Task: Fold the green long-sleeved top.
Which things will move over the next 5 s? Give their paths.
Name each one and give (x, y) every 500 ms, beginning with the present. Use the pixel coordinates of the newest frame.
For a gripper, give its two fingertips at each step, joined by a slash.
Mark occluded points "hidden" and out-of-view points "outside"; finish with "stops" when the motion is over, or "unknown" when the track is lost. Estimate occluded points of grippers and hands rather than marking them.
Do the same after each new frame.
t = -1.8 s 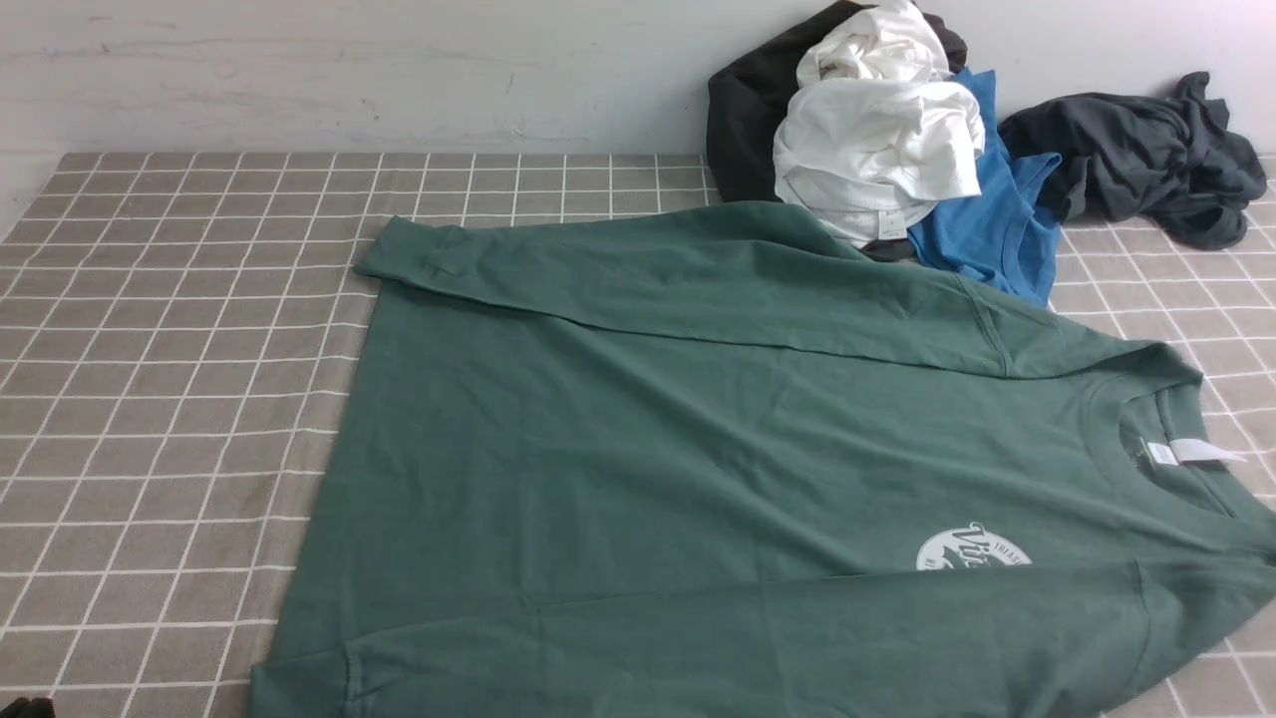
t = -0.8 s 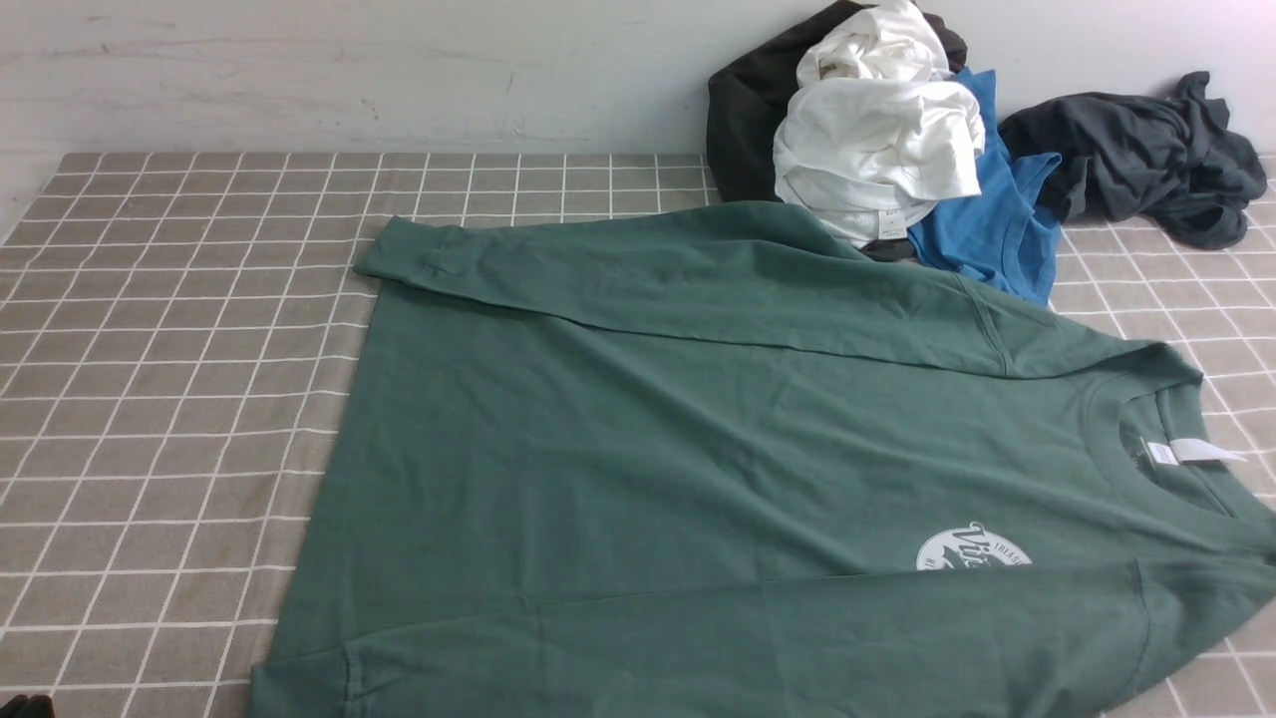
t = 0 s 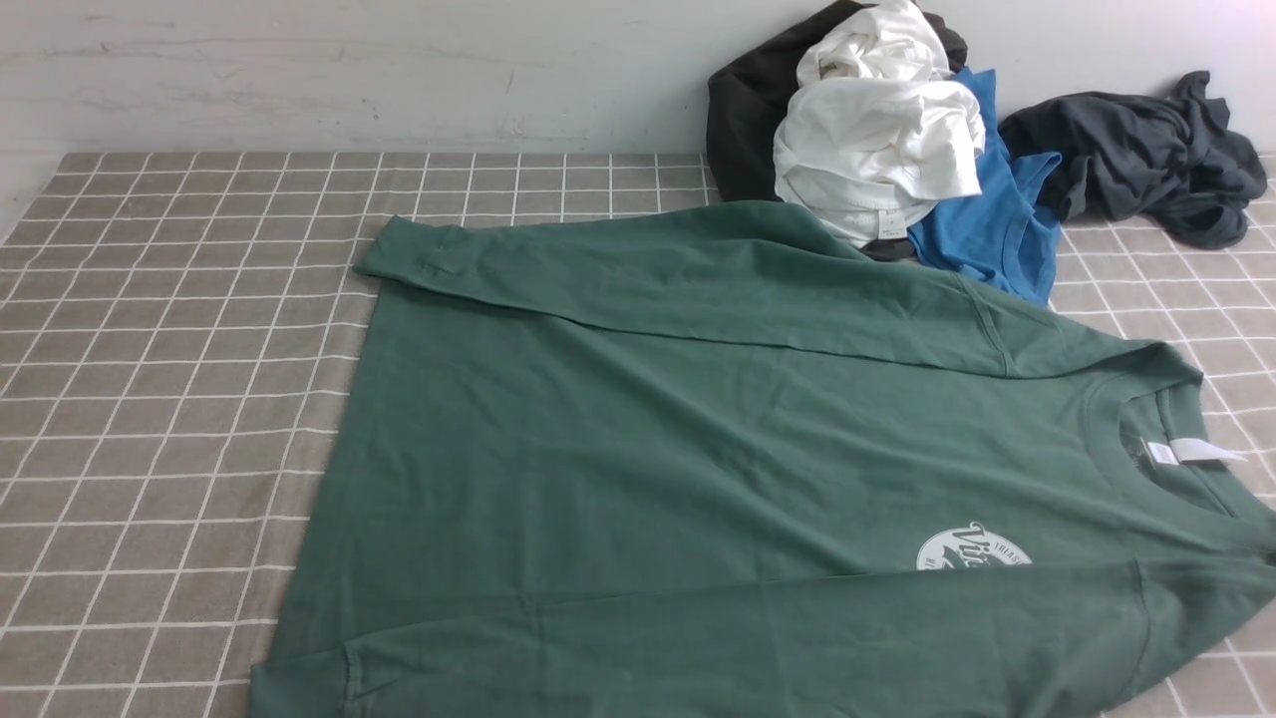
robot's left gripper: outside (59, 525)/(68, 525) (214, 695)/(281, 693) (290, 666)/(291, 666) (317, 305)/(317, 305) (308, 237)/(370, 239) (367, 266)/(391, 261) (320, 183)/(323, 183) (229, 469)/(259, 476) (285, 686)/outside outside
robot's right gripper: outside outside (1139, 586)/(1139, 585) (1134, 584)/(1135, 584) (1130, 575)/(1131, 575) (1126, 573)/(1126, 573) (1125, 573)/(1125, 573) (1127, 569)/(1128, 569) (1119, 564)/(1120, 564) (1106, 590)/(1107, 590) (1036, 619)/(1037, 619)

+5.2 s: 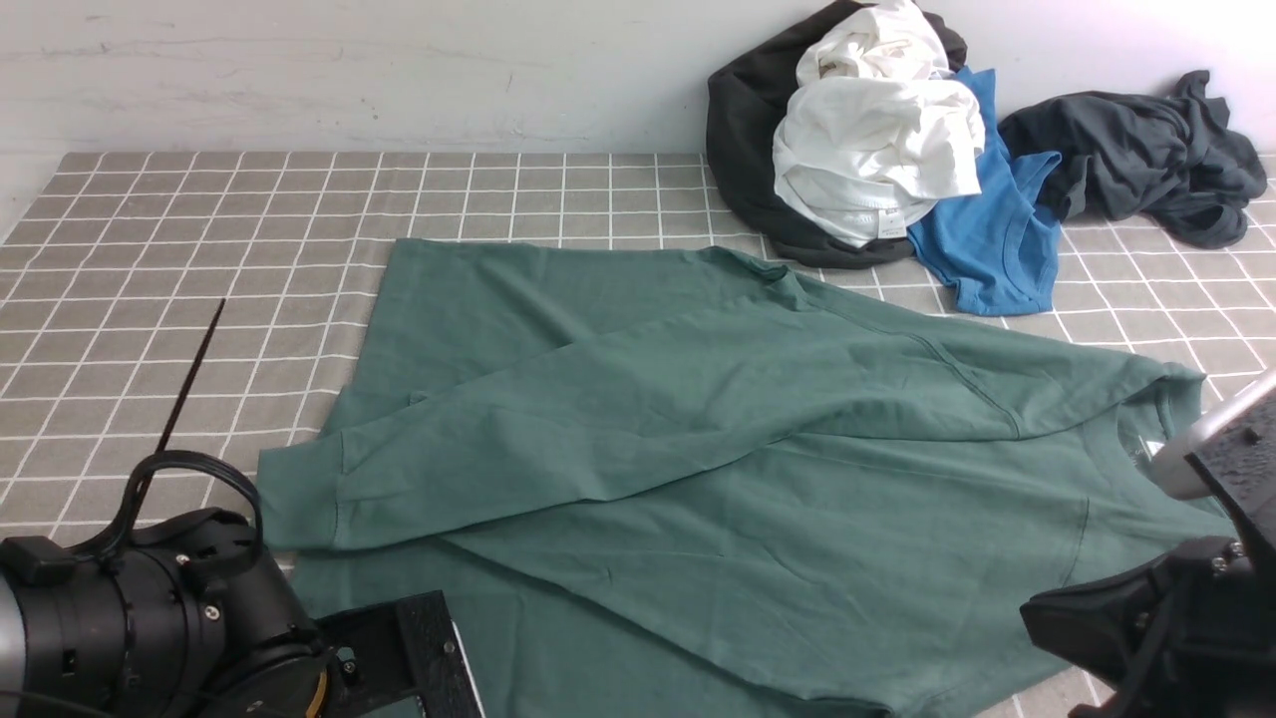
green long-sleeved top: (714, 493) (696, 505) (696, 505) (707, 471) (707, 425) (704, 378) (704, 369) (704, 369) (704, 369) (719, 370) (768, 370)
robot's left gripper: outside outside outside (270, 635)/(273, 638) (297, 240)/(300, 241) (338, 227)/(373, 241) (396, 269)/(437, 280) (384, 171)/(407, 176) (223, 329)/(255, 340) outside/(11, 552) outside
robot's right gripper: (1036, 619)/(1036, 619) (1035, 630)/(1037, 626) (1083, 705)/(1093, 639) (1070, 601)/(1071, 599) (1009, 313)/(1010, 312) (926, 290)/(938, 282) (795, 306)/(800, 305) (975, 215)/(979, 215) (1151, 363)/(1219, 374) (1137, 408)/(1155, 411) outside

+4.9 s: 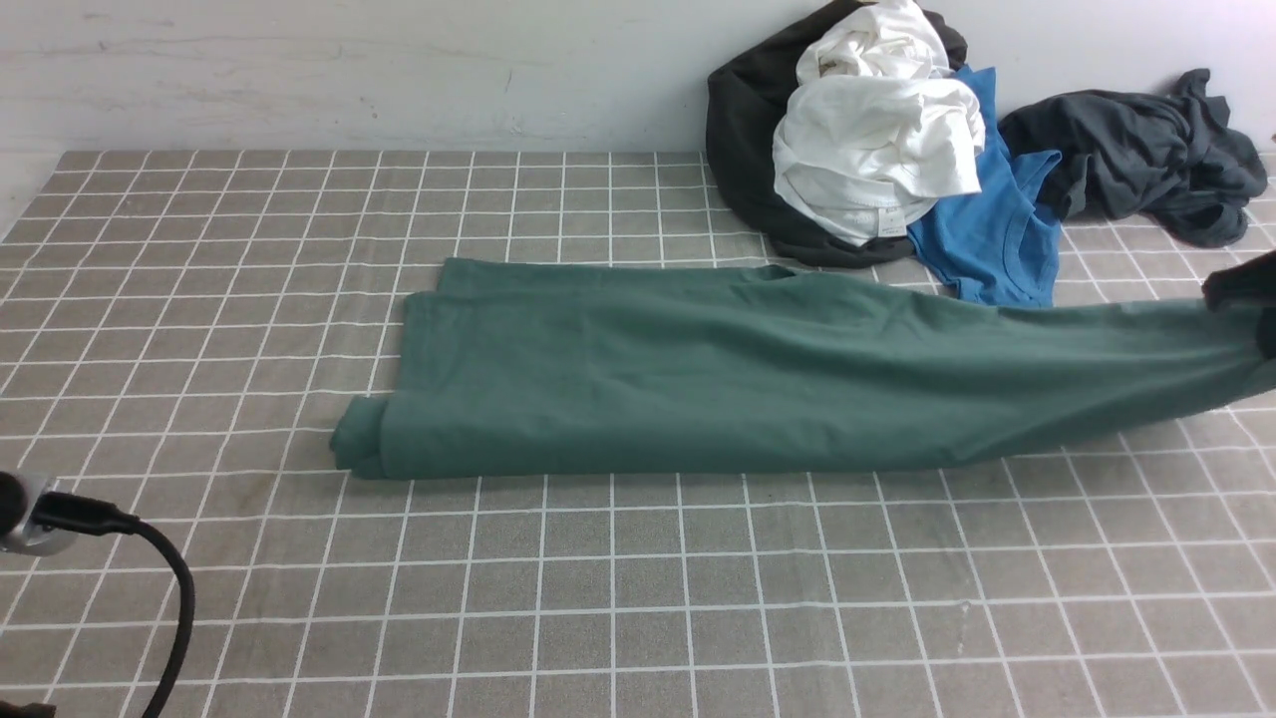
green long-sleeved top: (780, 373) (708, 366) (603, 377) stops
robot's left gripper: outside outside/(9, 593) outside/(19, 613) outside/(27, 615) outside outside outside outside outside outside outside
robot's right gripper: (1267, 353)/(1274, 352) (836, 172)/(842, 170) (405, 377)/(413, 373) (432, 338)/(461, 324) (420, 244)/(421, 244) (868, 233)/(868, 233) (994, 496)/(995, 496) (1048, 611)/(1048, 611) outside outside outside

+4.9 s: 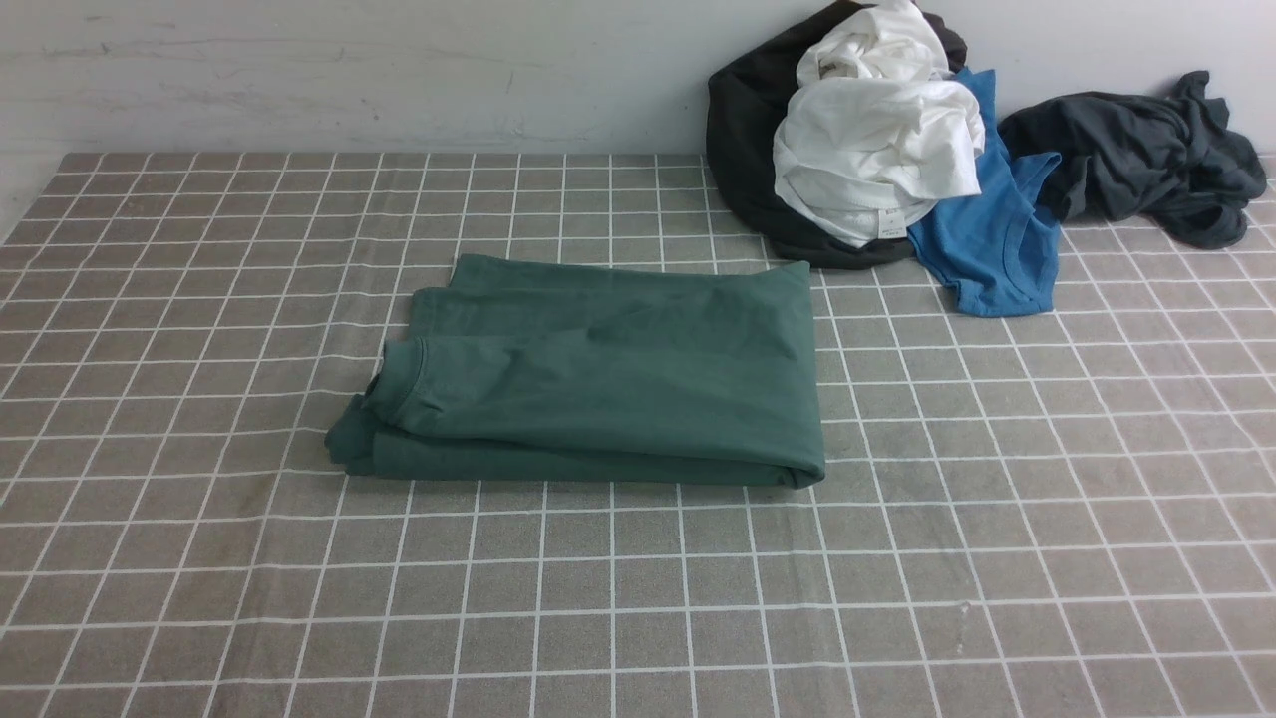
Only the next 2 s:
robot's left gripper: outside (32, 710)/(39, 710) outside stops

